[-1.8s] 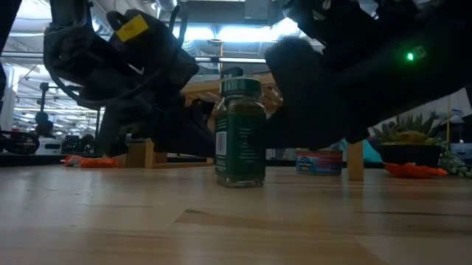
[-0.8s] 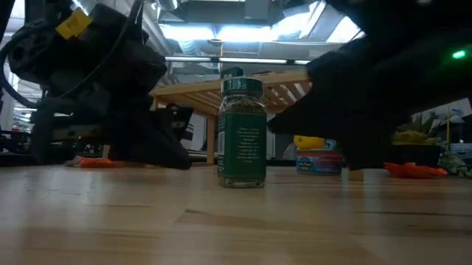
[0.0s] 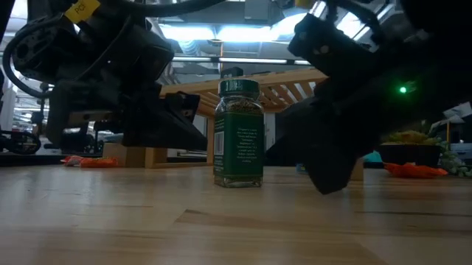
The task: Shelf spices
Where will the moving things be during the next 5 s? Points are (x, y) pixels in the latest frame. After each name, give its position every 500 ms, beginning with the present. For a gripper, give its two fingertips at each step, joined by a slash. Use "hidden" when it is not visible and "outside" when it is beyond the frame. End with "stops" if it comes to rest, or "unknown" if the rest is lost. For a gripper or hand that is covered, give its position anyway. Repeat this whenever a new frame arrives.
green oregano jar: (239, 133) (237, 131) (231, 133) (231, 133) (231, 133) (231, 133) (231, 133) (235, 135) (236, 135) (244, 137) (254, 140)
robot's left gripper: (206, 147)/(206, 147) (217, 141)/(217, 141) (224, 144)/(224, 144) (209, 168)/(209, 168) (177, 170)/(177, 170) (216, 192)/(216, 192) (216, 197)/(216, 197) (219, 201)/(219, 201) (216, 208)/(216, 208) (219, 206)/(219, 206) (223, 203)/(223, 203)
robot's right gripper: (267, 156)/(267, 156) (254, 158)/(254, 158) (233, 145)/(233, 145) (241, 112)/(241, 112) (266, 112)/(266, 112) (277, 129)/(277, 129) (268, 144)/(268, 144) (257, 165)/(257, 165) (248, 174)/(248, 174) (245, 172)/(245, 172) (243, 171)/(243, 171)

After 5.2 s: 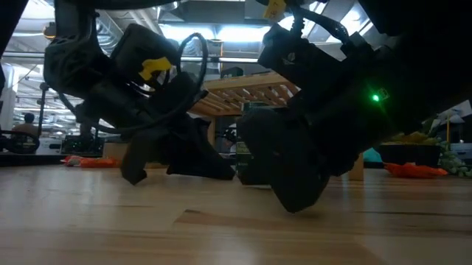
robot's left gripper: (217, 209)/(217, 209) (149, 185)/(149, 185) (137, 149)/(113, 146) (207, 70)/(185, 70) (174, 36)/(166, 40) (174, 55)/(171, 57) (194, 82)/(194, 84) (200, 68)/(200, 69) (207, 79)/(206, 78) (216, 82)/(215, 81) (216, 82)/(215, 81)
robot's right gripper: (243, 178)/(243, 178) (230, 177)/(232, 176) (192, 75)/(194, 74) (277, 56)/(278, 55) outside outside outside outside outside outside outside

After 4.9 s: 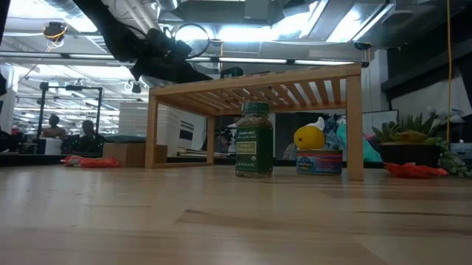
robot's left gripper: (216, 82)/(215, 81) (214, 89)/(214, 88) (218, 93)/(218, 92) (217, 92)/(217, 92) (218, 92)/(218, 90) (217, 92)/(216, 89) (217, 93)/(216, 89) (217, 92)/(216, 90) (217, 93)/(217, 90) (220, 94)/(219, 88) (226, 86)/(224, 83)
robot's right gripper: outside outside (356, 20)/(357, 20) (360, 39)/(360, 39) (364, 36)/(364, 37) outside outside outside outside stops

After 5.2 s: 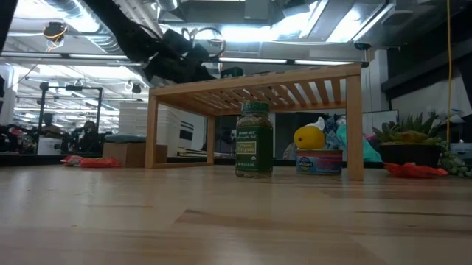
green spice tin: (232, 83) (232, 83) (233, 83) (226, 78) (195, 46) (163, 46) (146, 71) (139, 88) (148, 97) (164, 103) (176, 120)
robot's left gripper: (231, 91)/(229, 89) (234, 90)/(232, 88) (233, 92)/(232, 90) (226, 85)/(224, 82) (193, 55)/(190, 51) (164, 59)/(160, 54) (145, 87)/(139, 82) (139, 98)/(134, 93) (148, 109)/(142, 106) (164, 116)/(158, 115) (177, 135)/(170, 133)

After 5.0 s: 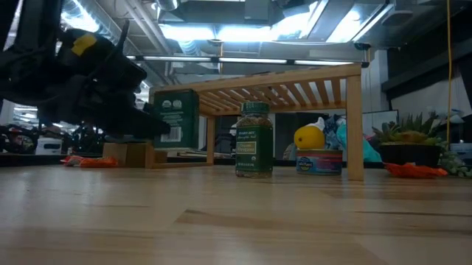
green spice tin: (176, 120) (194, 132) (196, 139) (193, 145) (190, 146) (186, 145) (185, 145) (187, 145) (190, 146) (186, 145) (185, 145)
robot's left gripper: (177, 135)/(170, 133) (196, 143)/(190, 142) (199, 164)/(189, 160) (194, 166)/(181, 162) (191, 168)/(176, 162) (188, 164)/(168, 158) (197, 148)/(178, 141) (195, 144)/(178, 135) (202, 138)/(178, 125) (202, 97)/(170, 57) (188, 85)/(152, 47)

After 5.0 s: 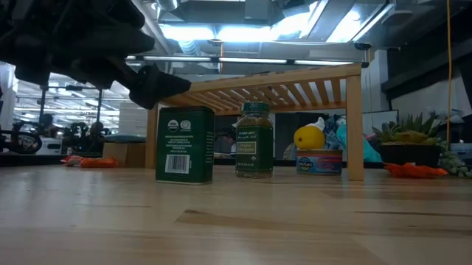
robot's left gripper: (188, 85)/(152, 47) (185, 74)/(145, 35) (186, 73)/(145, 36) (191, 83)/(157, 60) (187, 43)/(160, 28) (193, 37)/(171, 26) (193, 40)/(177, 30) (201, 48)/(187, 38) (204, 40)/(191, 33) stops
robot's right gripper: outside outside outside outside outside outside (375, 6)/(376, 7) (369, 19)/(370, 19) outside outside outside

